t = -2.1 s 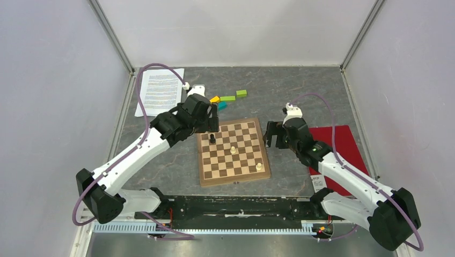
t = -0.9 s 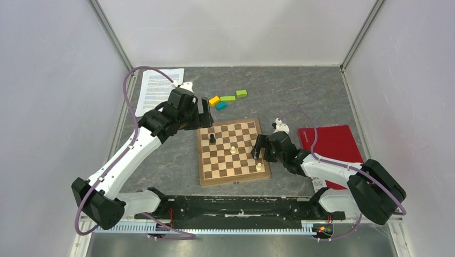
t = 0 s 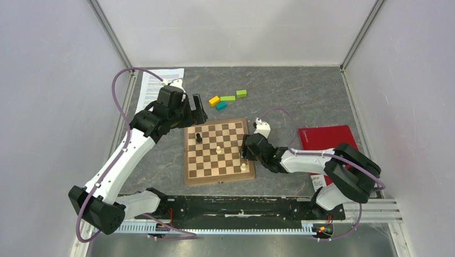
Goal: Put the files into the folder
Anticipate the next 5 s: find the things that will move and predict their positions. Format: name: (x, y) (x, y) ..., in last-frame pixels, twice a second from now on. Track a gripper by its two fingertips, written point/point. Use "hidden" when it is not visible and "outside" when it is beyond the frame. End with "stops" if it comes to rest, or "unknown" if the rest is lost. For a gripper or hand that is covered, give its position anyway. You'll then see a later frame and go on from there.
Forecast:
wooden chessboard: (219, 151) (192, 153) (163, 155) (143, 153) (133, 153) stops
red folder: (336, 160) (336, 160) (336, 160) (336, 160) (336, 160) (336, 160) (336, 160) (334, 160) (323, 161) stops
robot's left gripper: (186, 121)/(206, 117) (184, 122)/(203, 117) (182, 116)/(201, 111) (178, 115)/(198, 110) (180, 114)/(200, 110) (200, 118)/(217, 114) (219, 133)/(236, 132) (218, 137)/(235, 136) stops
robot's right gripper: (240, 150)/(251, 150) (215, 154)/(226, 153) (185, 160)/(196, 159) (161, 160)/(171, 159) (162, 161)/(176, 157) (248, 128)/(267, 131) (310, 140)/(326, 153) (310, 141)/(324, 155) (285, 134)/(297, 146) (281, 132)/(297, 144) (307, 149)/(322, 164)

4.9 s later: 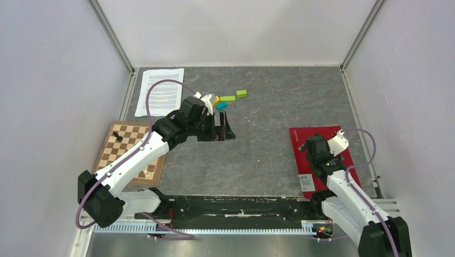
red folder: (325, 161) (325, 161) (324, 161) (320, 159) (298, 153) (258, 146) (257, 146) stops
robot's left gripper: (217, 137)/(234, 137) (217, 139)/(234, 138) (218, 140)/(234, 140) (218, 141)/(234, 141) (218, 144)/(235, 143) (216, 143)/(233, 140) (220, 112)/(236, 106) (234, 114)/(250, 114) (232, 118)/(249, 120) (226, 127)/(243, 128) (226, 127)/(243, 128)
robot's right gripper: (306, 147)/(321, 161) (323, 151)/(337, 168) (349, 154)/(357, 174) (347, 152)/(354, 172) (317, 139)/(325, 156) (271, 139)/(284, 153) (253, 164)/(270, 173) (241, 172)/(254, 180) (252, 168)/(264, 177) (256, 166)/(268, 176) (248, 171)/(259, 182)

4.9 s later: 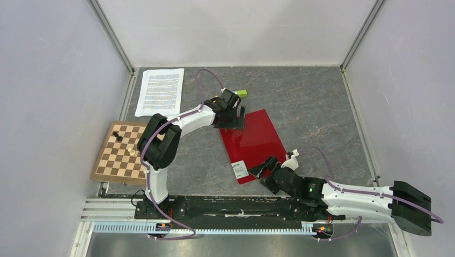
red folder: (255, 146) (255, 146) (255, 146) (255, 146) (255, 146) (255, 146) (255, 145) (254, 145) (256, 143) (263, 143) (264, 139)
robot's left gripper: (226, 128)/(243, 128) (232, 110)/(249, 112) (230, 117)/(246, 119) (230, 117)/(246, 119) (229, 117)/(246, 119) (227, 117)/(243, 118) (226, 117)/(243, 118) (227, 117)/(242, 118) (226, 119)/(238, 118) (229, 122)/(237, 121) (232, 121)/(243, 119)
robot's right gripper: (249, 171)/(260, 181) (244, 173)/(255, 184) (244, 174)/(254, 185) (241, 173)/(250, 184) (243, 169)/(250, 181) (243, 172)/(249, 184) (242, 169)/(248, 181) (243, 167)/(248, 179) (248, 164)/(254, 176) (259, 164)/(266, 168) (260, 160)/(260, 160)

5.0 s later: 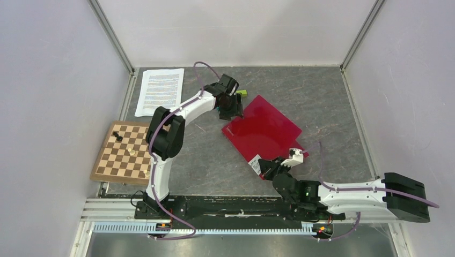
red folder: (264, 138) (272, 135) (274, 139) (271, 141) (267, 143) (257, 149) (243, 156) (243, 157) stops
robot's left gripper: (232, 119)/(244, 118) (228, 96)/(243, 89) (229, 96)/(243, 88) (238, 101)/(238, 101) (233, 106)/(233, 106) (214, 120)/(214, 120) (187, 128)/(199, 126) (183, 113)/(196, 111) (199, 144)/(205, 142) (205, 160)/(206, 160) (205, 163)/(205, 163)
robot's right gripper: (259, 159)/(260, 159) (259, 155)/(259, 155) (257, 156)/(257, 156) (249, 161)/(260, 157) (229, 186)/(242, 170) (230, 164)/(248, 150) (246, 157)/(264, 149) (241, 160)/(259, 150) (238, 160)/(256, 153) (231, 157)/(244, 151) (240, 158)/(247, 155)

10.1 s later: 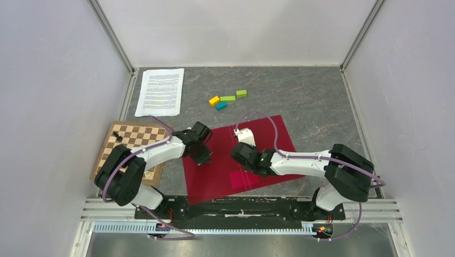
red folder: (240, 158) (240, 157) (240, 157) (240, 157) (240, 157) (240, 157) (240, 157) (241, 157) (251, 155) (271, 152) (283, 149)
robot's left gripper: (209, 161)/(209, 161) (212, 154)/(212, 154) (218, 140)/(218, 140) (211, 137)/(211, 137) (205, 136)/(205, 136) (205, 136)/(205, 136) (206, 136)/(206, 136) (206, 136)/(206, 136) (206, 134)/(207, 134) (210, 128)/(211, 128) (199, 111)/(202, 109)
robot's right gripper: (248, 160)/(248, 160) (246, 147)/(251, 145) (255, 144)/(259, 143) (245, 151)/(247, 151) (238, 140)/(240, 140) (237, 137)/(243, 134) (244, 141)/(252, 138) (246, 145)/(250, 143) (256, 144)/(258, 144) (279, 144)/(282, 143) (282, 141)/(298, 140)

